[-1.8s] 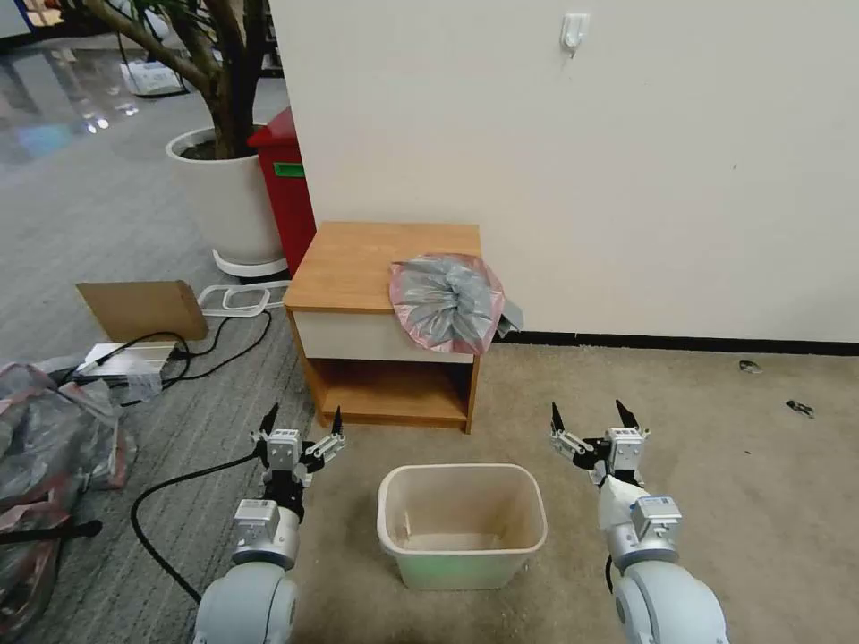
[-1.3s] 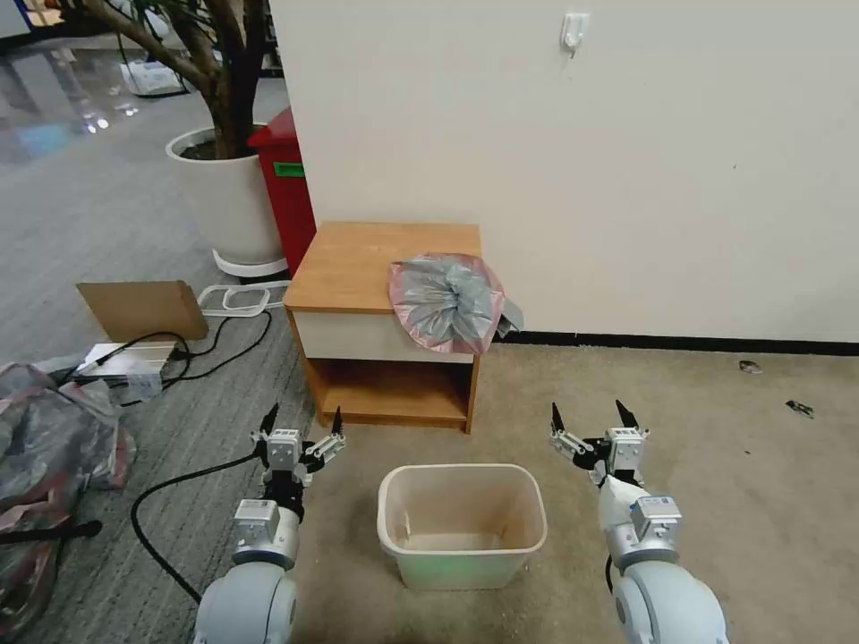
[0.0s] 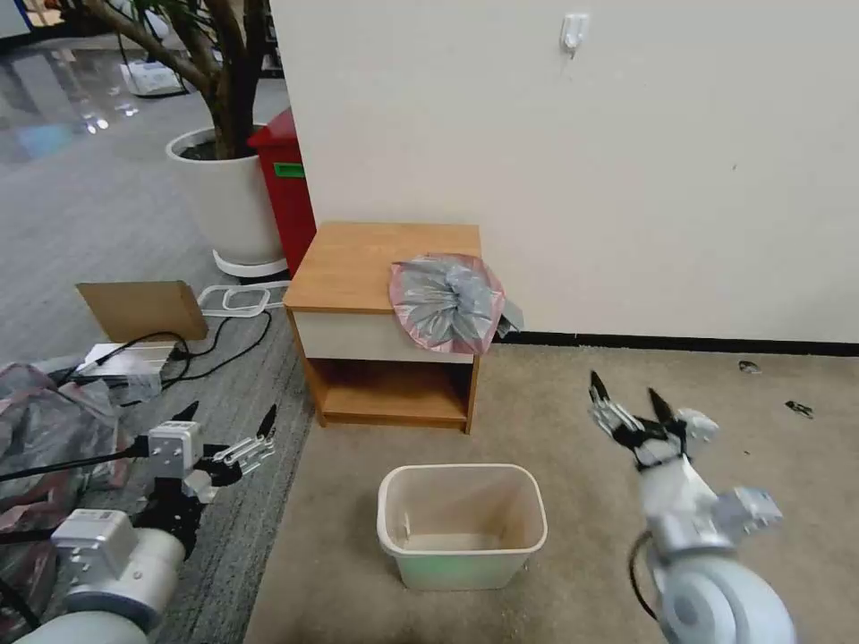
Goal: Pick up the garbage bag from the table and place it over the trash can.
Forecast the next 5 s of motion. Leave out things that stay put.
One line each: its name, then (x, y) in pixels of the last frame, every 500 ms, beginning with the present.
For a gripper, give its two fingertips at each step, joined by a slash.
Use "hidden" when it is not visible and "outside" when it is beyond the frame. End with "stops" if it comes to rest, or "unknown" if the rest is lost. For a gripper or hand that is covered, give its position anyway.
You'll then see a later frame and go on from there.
gray garbage bag with pink rim: (450, 303) (450, 303) (450, 303) (450, 303) (448, 306) (438, 320) (428, 349) (417, 386) (378, 446) (379, 509) (395, 539)
robot's left gripper: (198, 407)/(274, 409) (175, 409)/(254, 409) (148, 407)/(230, 404) (144, 408)/(226, 404) (141, 408)/(224, 404) (141, 409)/(225, 406) (140, 405)/(225, 402) (139, 402)/(224, 399) (145, 397)/(229, 397) (155, 400)/(237, 400) (167, 397)/(248, 398)
robot's right gripper: (653, 393)/(596, 377) (548, 356)/(542, 315) (519, 341)/(536, 297) (512, 329)/(525, 298) (514, 315)/(518, 308) (519, 296)/(519, 296) (473, 343)/(473, 343) (429, 345)/(429, 345) (369, 400)/(369, 400) (384, 444)/(384, 444) (446, 465)/(445, 465)

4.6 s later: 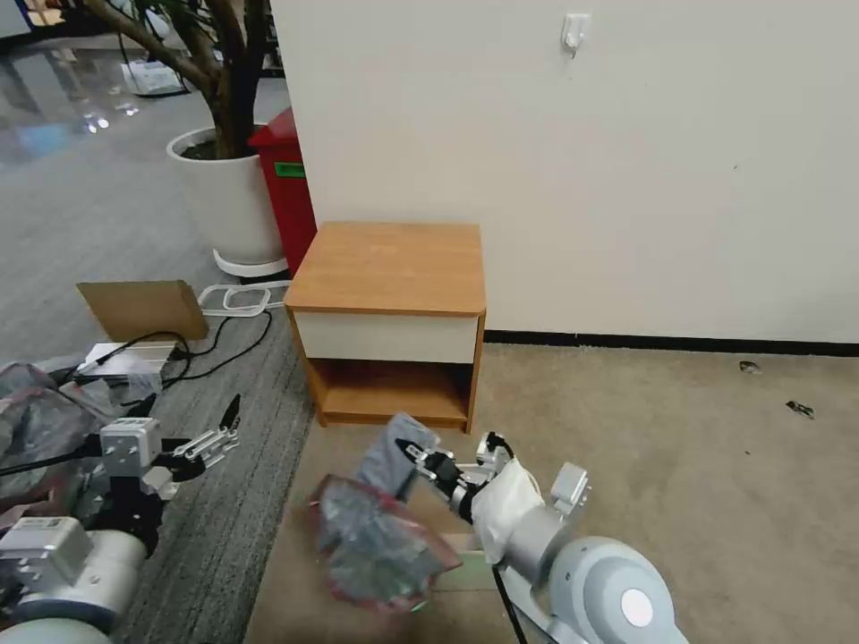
gray garbage bag with pink rim: (383, 521) (399, 543) (406, 539) (413, 534) stops
robot's left gripper: (156, 400)/(238, 399) (171, 397)/(251, 398) (182, 393)/(261, 394) (194, 395)/(271, 398) (296, 407)/(361, 429) (344, 456)/(404, 483) (364, 492)/(413, 510) (357, 487)/(404, 502) (354, 488)/(397, 500) (363, 487)/(399, 497) (373, 481)/(399, 488)
robot's right gripper: (397, 444)/(397, 444) (455, 467)/(455, 467) (493, 478)/(492, 478) (527, 492)/(506, 478) (556, 485)/(510, 453) (567, 469)/(522, 436) (576, 455)/(530, 423) (577, 458)/(531, 427) (576, 462)/(530, 431) (578, 462)/(533, 430) (584, 462)/(539, 430)

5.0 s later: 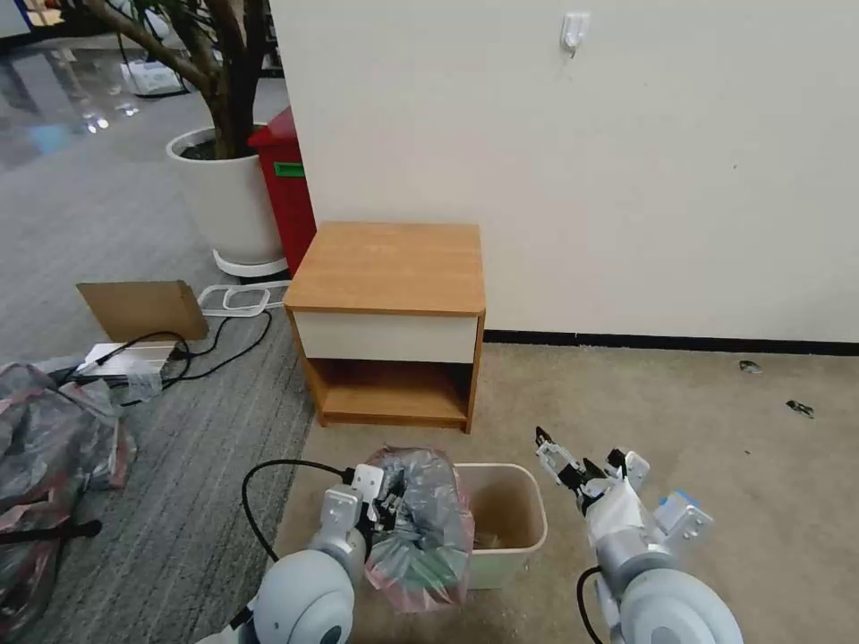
gray garbage bag with pink rim: (416, 529) (415, 531) (410, 513) (402, 467) (394, 459) (393, 462) (396, 460) (407, 451) (417, 441) (400, 415) (395, 412)
cream plastic trash can: (462, 525) (460, 525) (456, 516) (450, 477) (446, 464) (447, 465) (449, 465) (451, 464) (454, 463) (429, 434) (423, 429)
robot's left gripper: (373, 481)/(399, 488) (375, 498)/(396, 502) (387, 472)/(392, 473) (377, 415)/(382, 417) (374, 412)/(379, 413) (372, 411)/(377, 412) (366, 421)/(371, 421) (378, 431)/(383, 431) (372, 419)/(377, 419) (353, 398)/(357, 398) (350, 397)/(354, 397)
robot's right gripper: (584, 462)/(539, 430) (588, 461)/(543, 429) (572, 450)/(524, 427) (509, 459)/(460, 449) (478, 449)/(432, 437) (451, 440)/(427, 433) (447, 424)/(447, 424) (482, 361)/(482, 361) (489, 362)/(478, 361) (483, 413)/(443, 406) (456, 427)/(411, 415)

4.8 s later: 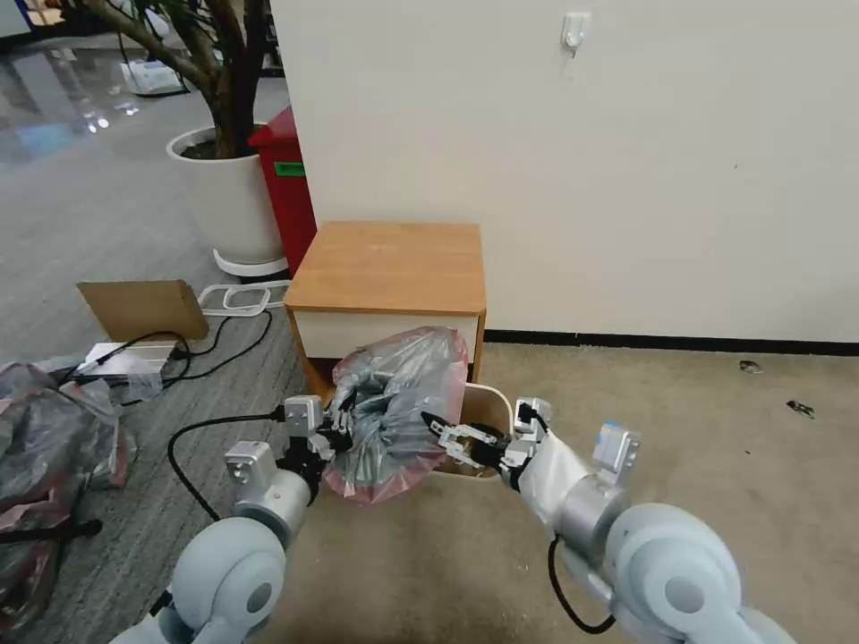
gray garbage bag with pink rim: (397, 411) (392, 413) (389, 409) (403, 392) (399, 390) (399, 393) (405, 397) (409, 401) (409, 399) (437, 404) (451, 405)
cream plastic trash can: (425, 429) (419, 429) (419, 432) (411, 428) (397, 398) (395, 399) (399, 399) (403, 400) (406, 399) (432, 424) (440, 420)
robot's left gripper: (350, 395)/(354, 395) (346, 400)/(350, 399) (343, 402)/(348, 401) (337, 406)/(341, 405) (319, 389)/(323, 387) (319, 388)/(323, 386) (326, 382)/(331, 381) (332, 379)/(336, 379) (332, 380)/(337, 379) (356, 404)/(360, 404) (361, 392)/(365, 391)
robot's right gripper: (470, 427)/(422, 416) (437, 420)/(406, 412) (422, 409)/(418, 408) (466, 379)/(465, 379) (487, 384)/(487, 384) (504, 374)/(488, 371) (478, 329)/(431, 345) (461, 338)/(422, 355) (442, 343)/(433, 347) (472, 323)/(472, 323) (509, 338)/(509, 338)

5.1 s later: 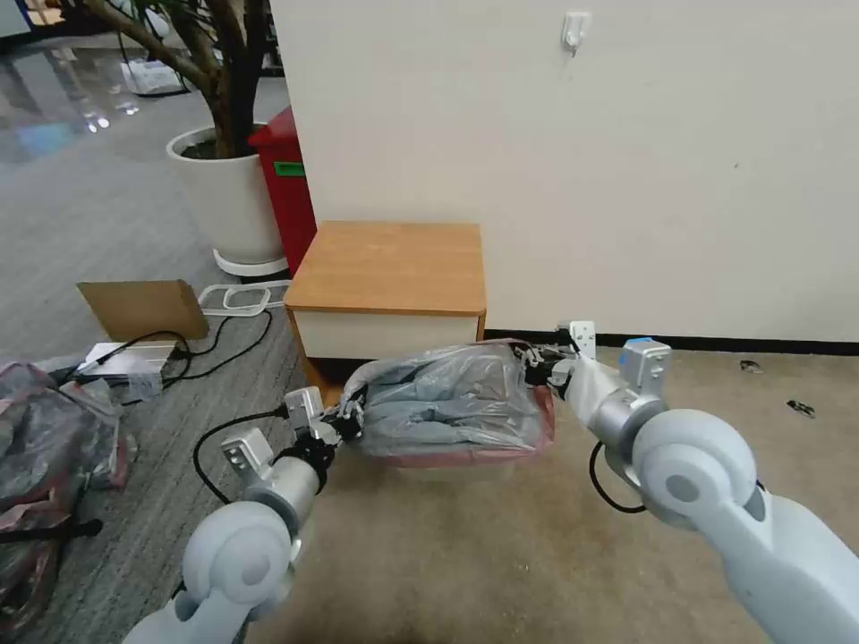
gray garbage bag with pink rim: (452, 405) (446, 393) (441, 392) (438, 391) (436, 391) (436, 396) (436, 400) (434, 399) (427, 392) (420, 384) (410, 388)
cream plastic trash can: (440, 417) (436, 409) (434, 408) (433, 409) (432, 406) (433, 406) (433, 406) (431, 404) (424, 396) (417, 389) (409, 393)
robot's left gripper: (362, 390)/(366, 389) (358, 387)/(362, 386) (355, 386)/(359, 385) (355, 388)/(358, 386) (353, 387)/(357, 386) (352, 391)/(356, 389) (356, 386)/(359, 384) (356, 380)/(359, 378) (357, 377)/(359, 375) (352, 378)/(354, 376) (329, 372)/(332, 371)
robot's right gripper: (512, 341)/(511, 341) (523, 330)/(511, 325) (549, 368)/(518, 344) (528, 367)/(499, 339) (517, 351)/(506, 340) (525, 344)/(525, 344) (531, 373)/(531, 373) (520, 382)/(520, 382) (520, 378)/(520, 378) (527, 373)/(520, 372) (564, 344)/(543, 326)

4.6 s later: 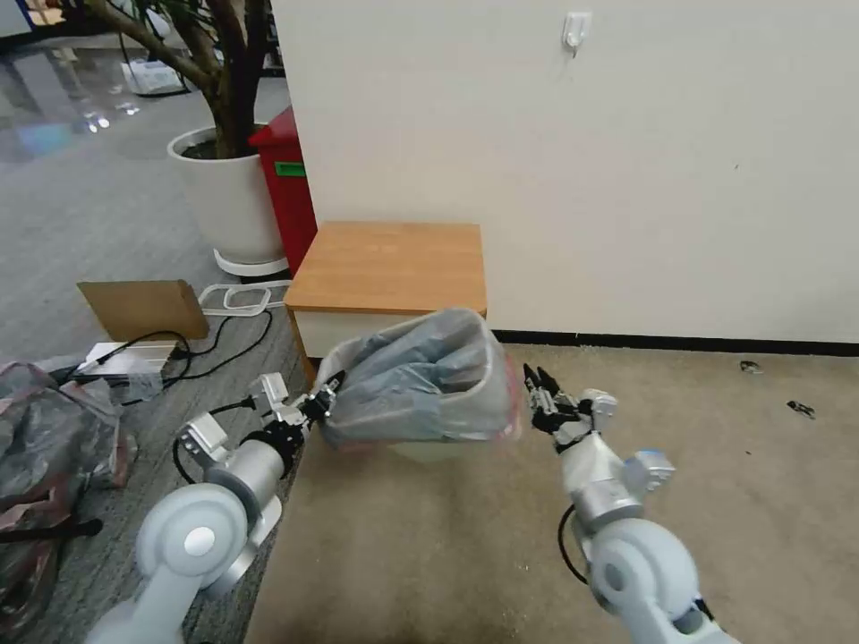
gray garbage bag with pink rim: (419, 382) (408, 390) (397, 397) (392, 395) (395, 389) (403, 389) (412, 391) (414, 396) (414, 401) (415, 406) (409, 409)
cream plastic trash can: (416, 388) (407, 394) (398, 400) (394, 397) (396, 392) (402, 393) (410, 395) (412, 400) (411, 405) (411, 411) (408, 413)
robot's left gripper: (340, 377)/(343, 375) (328, 374)/(332, 372) (326, 369)/(329, 369) (327, 359)/(331, 359) (324, 345)/(329, 345) (334, 345)/(338, 346) (344, 341)/(348, 342) (351, 346)/(355, 347) (338, 353)/(342, 354) (338, 362)/(343, 362) (340, 361)/(344, 362)
robot's right gripper: (539, 371)/(527, 368) (559, 323)/(530, 308) (382, 341)/(355, 368) (361, 380)/(361, 380) (370, 380)/(370, 380) (376, 382)/(376, 382) (382, 388)/(381, 388) (385, 391)/(385, 391) (377, 401)/(377, 401) stops

